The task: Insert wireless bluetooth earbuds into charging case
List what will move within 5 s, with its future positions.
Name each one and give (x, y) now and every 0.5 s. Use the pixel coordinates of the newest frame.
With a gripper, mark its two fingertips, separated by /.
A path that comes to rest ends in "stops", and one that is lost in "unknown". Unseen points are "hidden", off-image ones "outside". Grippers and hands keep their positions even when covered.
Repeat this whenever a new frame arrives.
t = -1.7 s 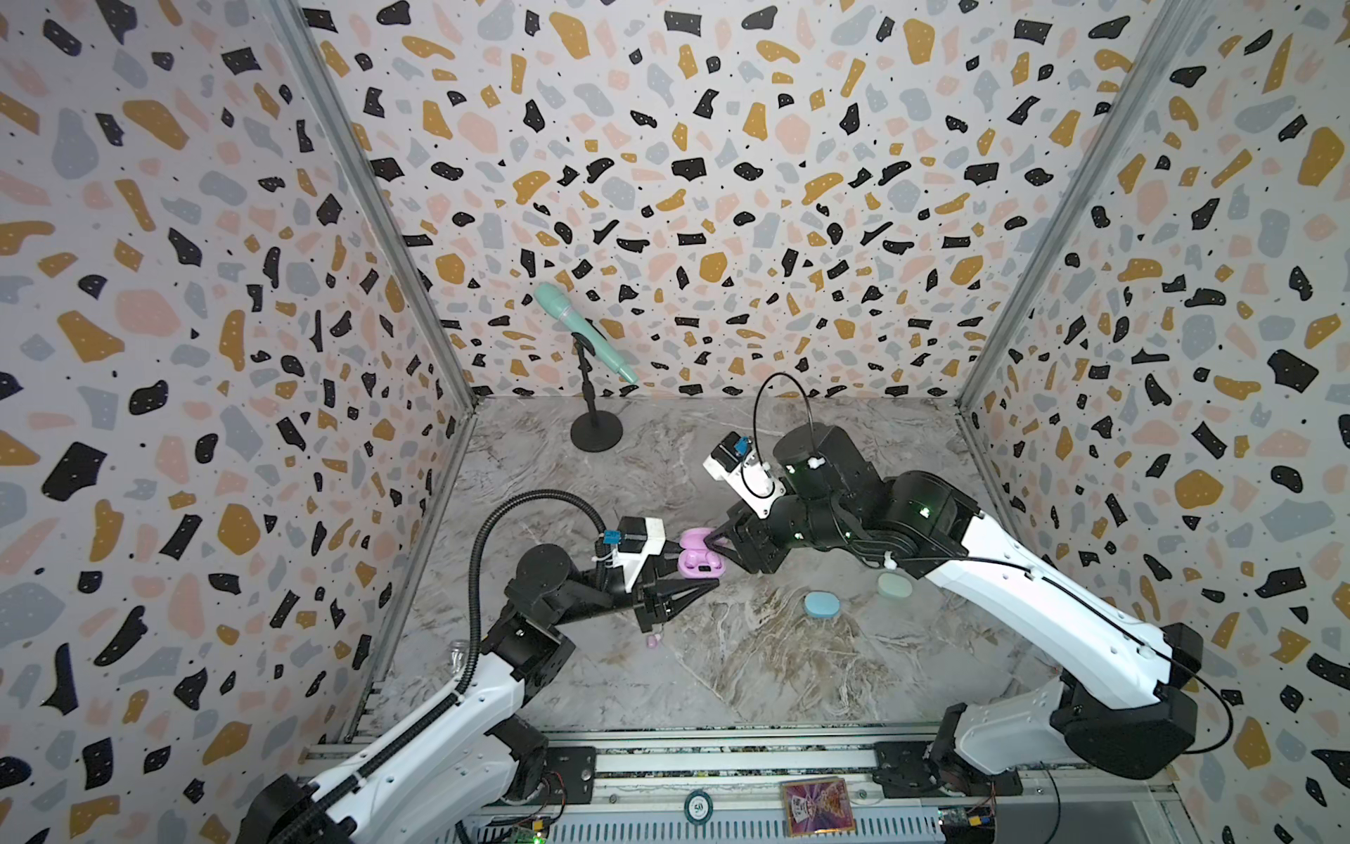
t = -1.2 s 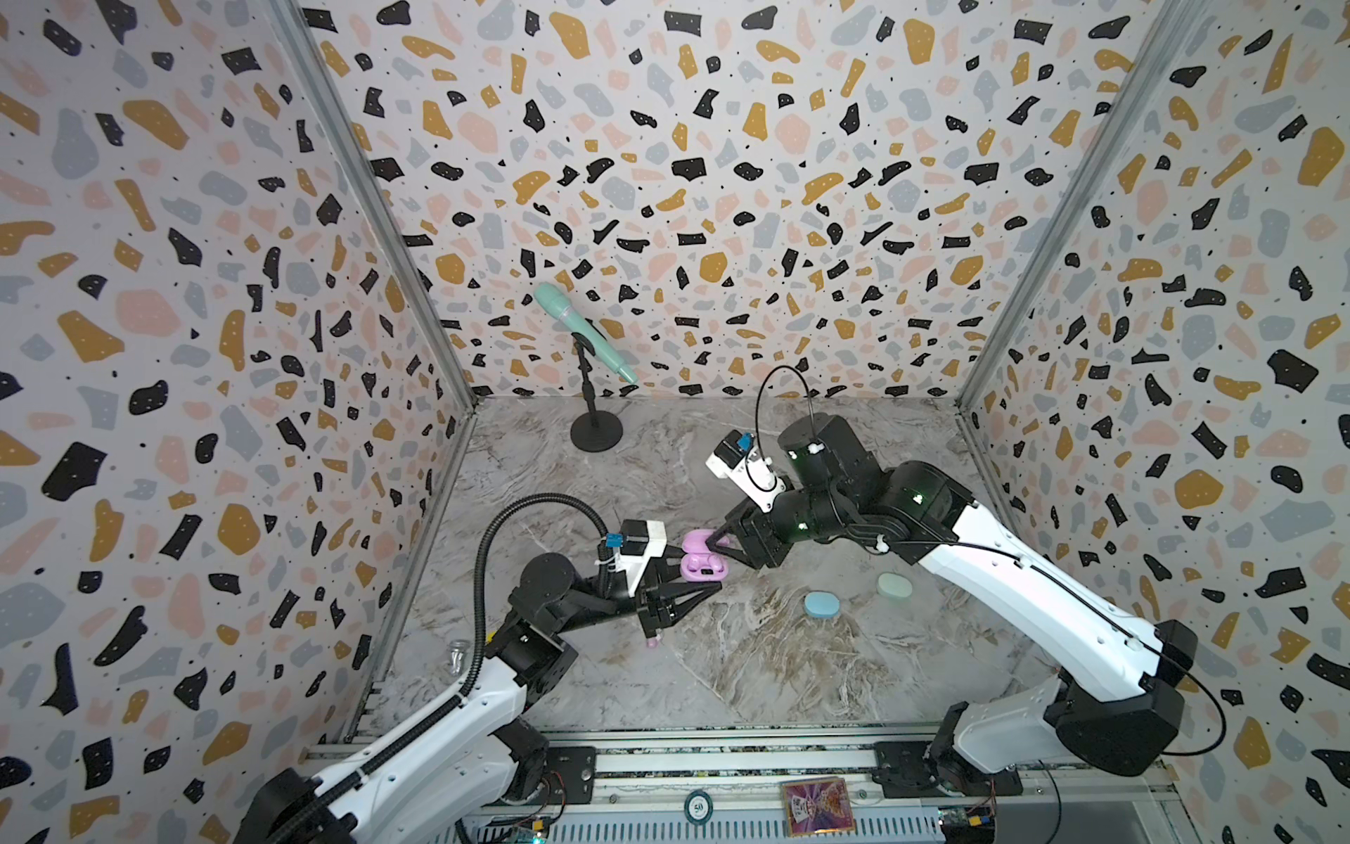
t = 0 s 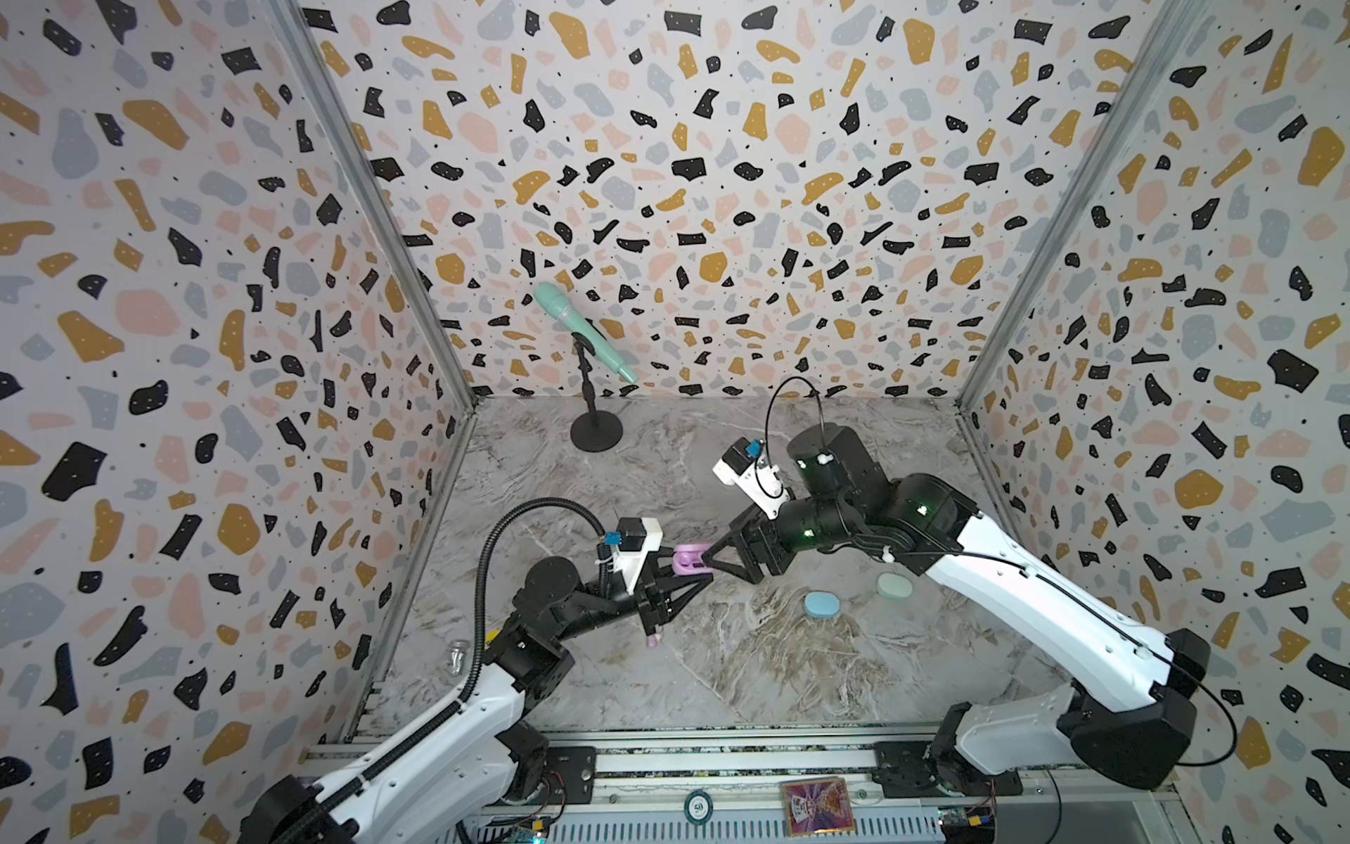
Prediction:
pink earbud charging case: (692, 559) (664, 524) (642, 502) (627, 487) stops
left gripper: (713, 578)/(690, 553) (683, 541)/(662, 523) (662, 517)/(640, 504) (648, 500)/(624, 492) stops
right gripper: (705, 553)/(709, 561) (692, 629)/(700, 640) (666, 650)/(682, 667) (648, 649)/(674, 672) (644, 638)/(671, 661) (658, 613)/(683, 634) (670, 598)/(694, 620) (678, 590)/(700, 610) (678, 598)/(697, 612) (674, 608)/(692, 621) (672, 606)/(688, 622)

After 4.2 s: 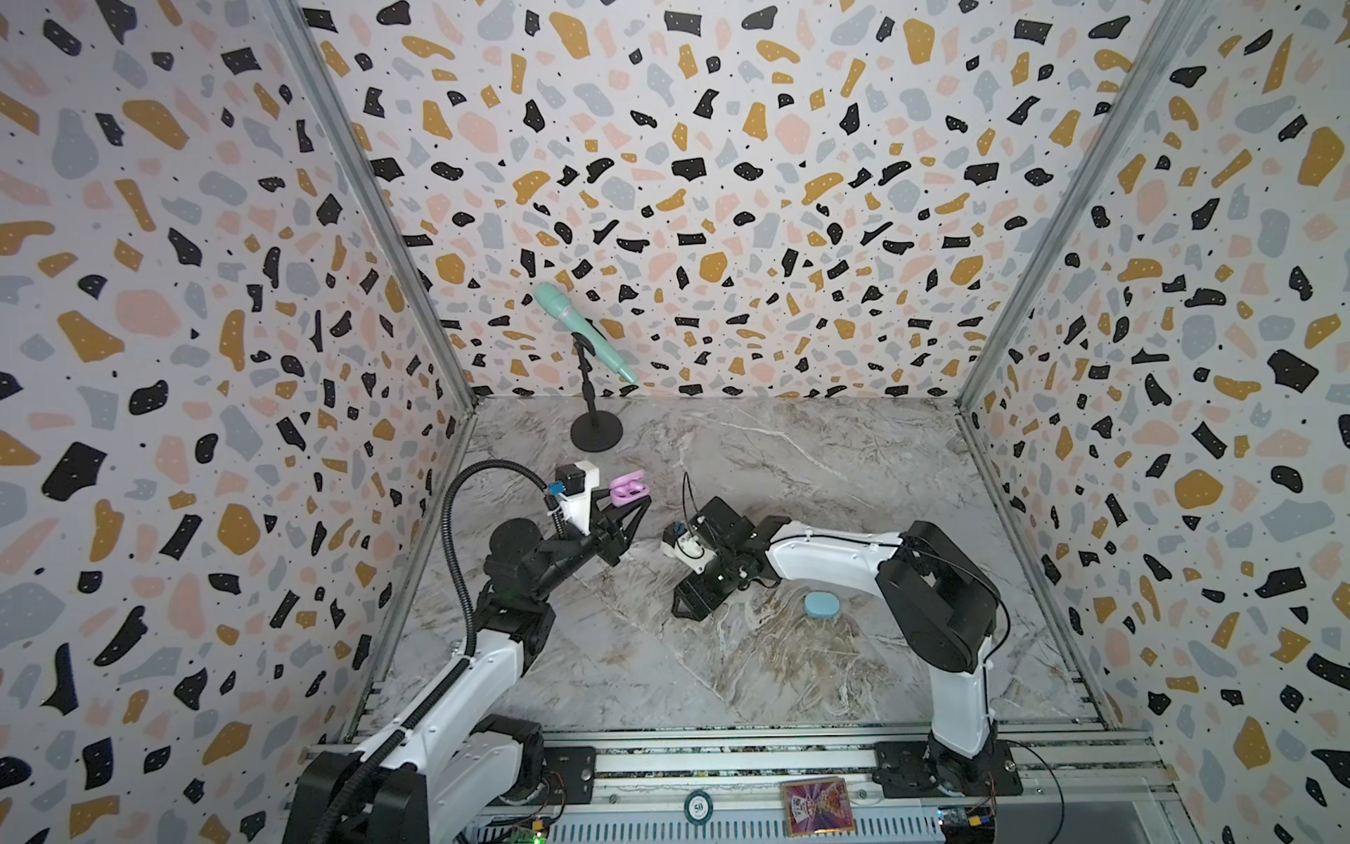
pink earbud charging case: (629, 487) (629, 487) (629, 487) (629, 487) (629, 487) (629, 487) (629, 487) (629, 487) (636, 491) (661, 508) (674, 514)
left gripper: (650, 500)/(627, 492) (650, 500)/(627, 492) (650, 500)/(627, 492) (650, 500)/(627, 492) (650, 500)/(627, 492) (650, 500)/(627, 492) (650, 500)/(627, 492) (650, 500)/(627, 492) (657, 504)/(634, 495) (680, 523)/(659, 510) (691, 531)/(670, 516)
right gripper: (675, 606)/(694, 618) (673, 609)/(690, 624) (671, 602)/(686, 619) (669, 593)/(681, 612) (669, 596)/(681, 617) (669, 597)/(681, 618) (669, 595)/(681, 616) (672, 596)/(685, 617) (691, 589)/(703, 604) (701, 534)/(709, 543) (687, 519)/(693, 528)

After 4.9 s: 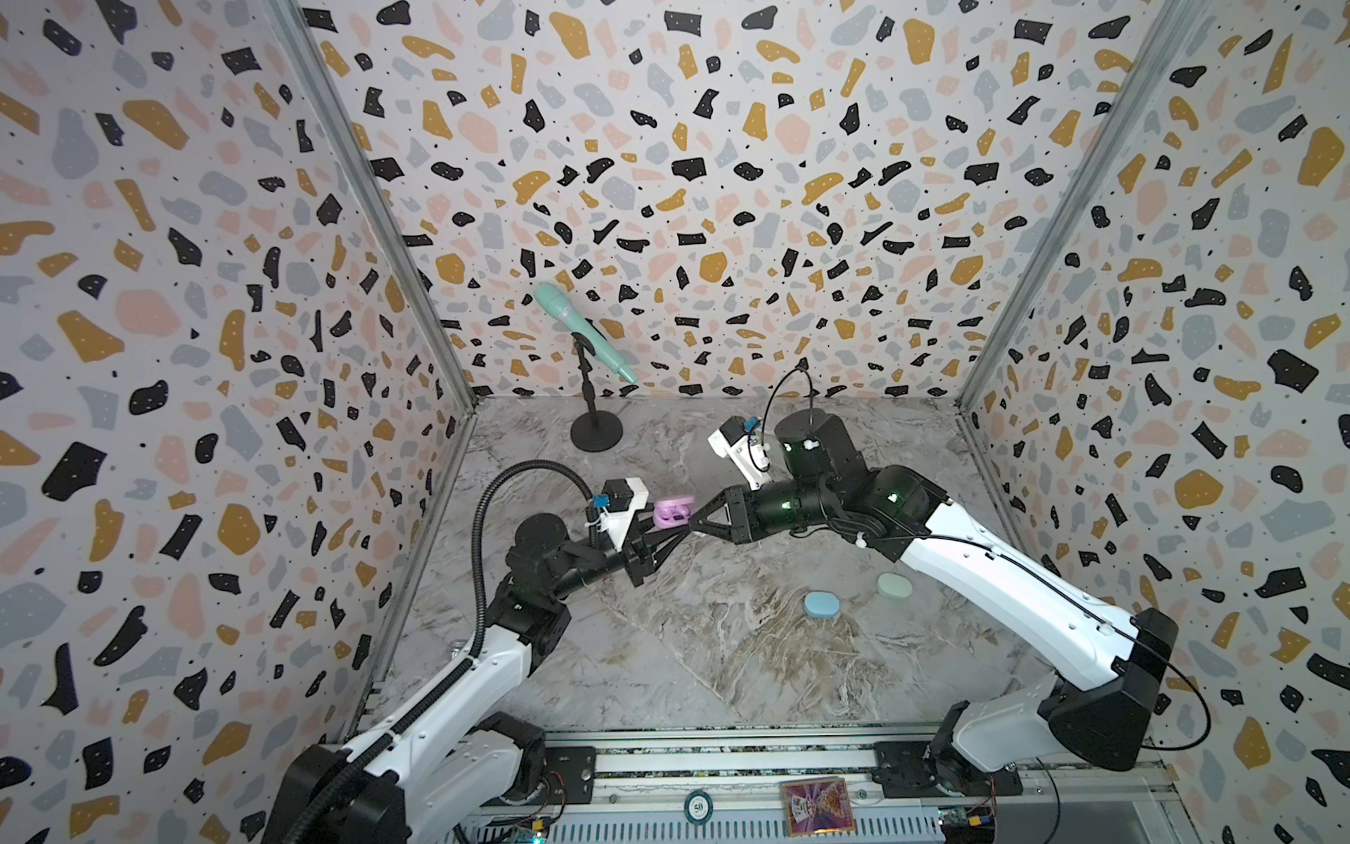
right gripper: (688, 519)/(694, 527) (683, 519)/(689, 529) (679, 514)/(685, 525) (676, 508)/(682, 519) (674, 508)/(681, 518) (673, 509)/(681, 520) (673, 511)/(682, 521) (674, 511)/(683, 521) (679, 512)/(688, 523) (690, 499)/(697, 509) (687, 484)/(694, 494)

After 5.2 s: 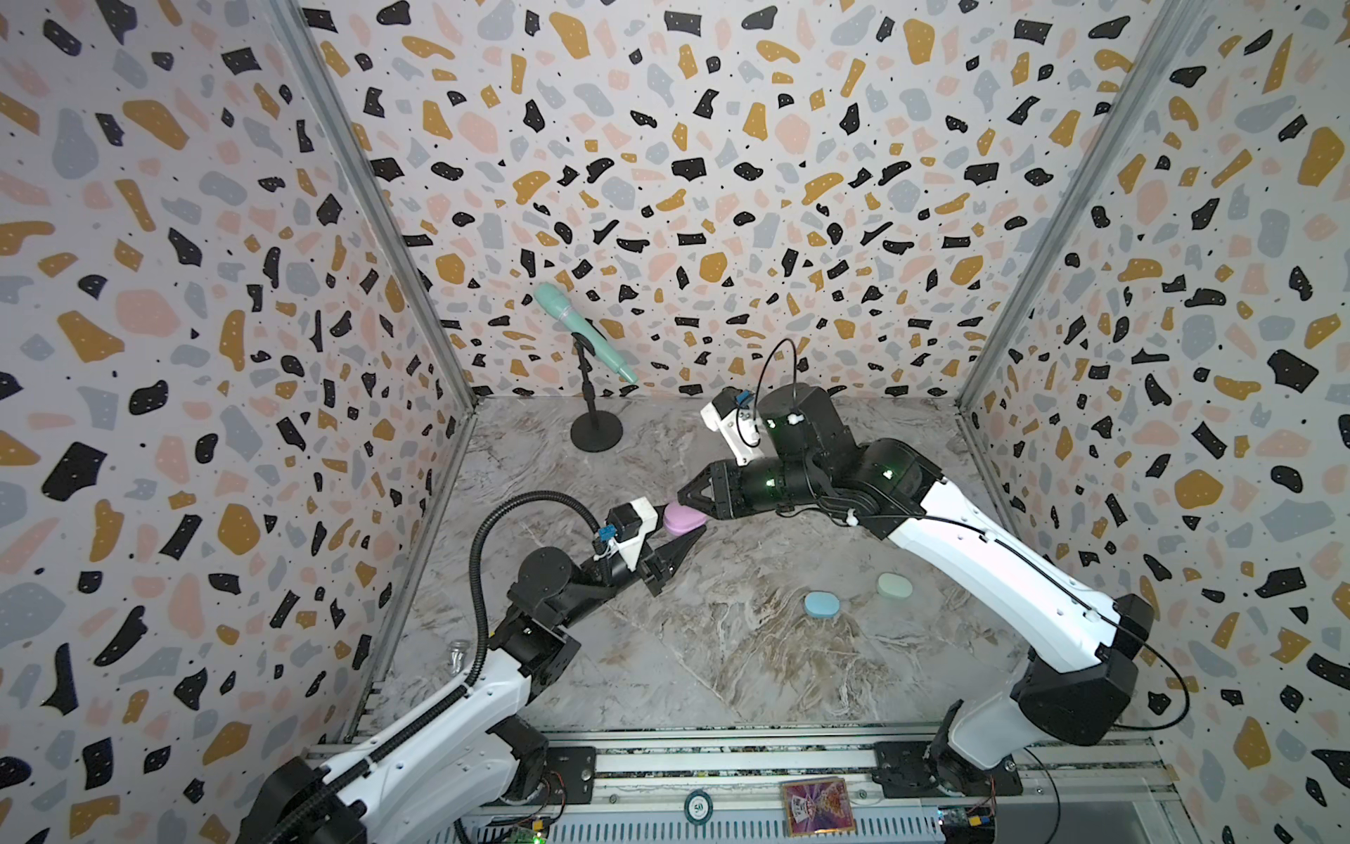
pink earbud charging case: (683, 517) (681, 521) (679, 525) hidden hidden hidden hidden (749, 612) stops
left gripper: (707, 527)/(681, 517) (705, 530)/(679, 519) (707, 534)/(679, 519) (702, 540)/(675, 519) (702, 552)/(659, 510) (679, 547)/(632, 512) (655, 534)/(610, 510) (614, 532)/(551, 530) (600, 533)/(533, 534) (584, 527)/(522, 528) (576, 525)/(515, 530)
right gripper: (677, 494)/(686, 504) (681, 506)/(690, 519) (664, 506)/(683, 538) (667, 517)/(688, 546) (711, 526)/(728, 550) (738, 586)/(752, 608) (734, 612)/(745, 636) (742, 587)/(755, 612) (852, 526)/(865, 551) (861, 526)/(919, 526) (865, 521)/(924, 521)

